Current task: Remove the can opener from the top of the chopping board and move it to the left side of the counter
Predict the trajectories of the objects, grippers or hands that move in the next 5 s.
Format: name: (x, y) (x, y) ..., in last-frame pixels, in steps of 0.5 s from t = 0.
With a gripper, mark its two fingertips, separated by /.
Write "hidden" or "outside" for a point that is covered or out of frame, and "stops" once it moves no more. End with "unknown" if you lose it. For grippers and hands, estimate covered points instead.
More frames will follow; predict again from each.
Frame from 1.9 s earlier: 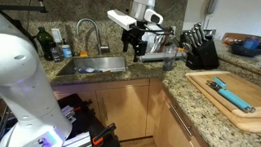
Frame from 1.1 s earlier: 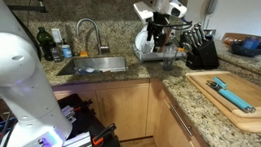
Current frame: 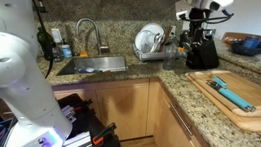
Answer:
gripper: (193, 48)/(191, 38) (209, 69)/(208, 59) (215, 73)/(216, 63) (237, 77)/(240, 66) (252, 68)/(250, 58) (255, 74)/(254, 64) (231, 92)/(238, 85) (214, 92)/(222, 87) (213, 92)/(221, 87) (220, 86)/(236, 82) (212, 87)/(227, 84)

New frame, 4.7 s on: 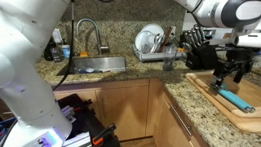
turquoise can opener: (230, 95) (230, 95) (229, 95) (229, 95) (229, 95) (228, 95) (226, 91) (224, 78) (232, 63) (229, 64) (214, 67)
gripper: (220, 86)/(236, 82) (212, 86)/(226, 84) (211, 87)/(226, 85) (210, 88)/(224, 86) (208, 92)/(222, 89) (212, 92)/(220, 91) (206, 91)/(213, 91) (205, 75)/(212, 77) (213, 59)/(217, 60) (210, 63)/(212, 63) (192, 68)/(191, 68)

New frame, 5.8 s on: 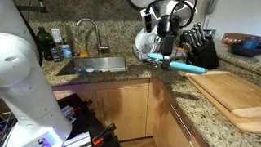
turquoise can opener: (177, 65) (142, 76) (124, 74) (121, 66) (110, 62) (98, 61) (100, 61) (105, 61) (108, 61) (111, 62) (115, 63)
gripper: (166, 67)/(165, 68) (134, 80)/(132, 81) (122, 77)/(118, 79) (127, 68)/(122, 70) (109, 63)/(104, 66) (102, 63)/(96, 67) (104, 62)/(97, 64) (110, 62)/(102, 64) (112, 63)/(105, 65) (116, 64)/(109, 66) (122, 65)/(115, 66)

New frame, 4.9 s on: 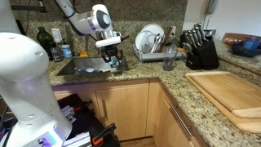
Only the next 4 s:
turquoise can opener: (114, 63) (119, 63) (124, 63) (127, 63) (127, 65) (131, 66) (139, 66) stops
gripper: (119, 65)/(113, 67) (127, 65)/(120, 66) (126, 67)/(119, 67) (131, 66)/(125, 66) (130, 68)/(124, 68) (136, 67)/(130, 68) (146, 67)/(137, 69) (145, 69)/(133, 69) (134, 55)/(121, 52)

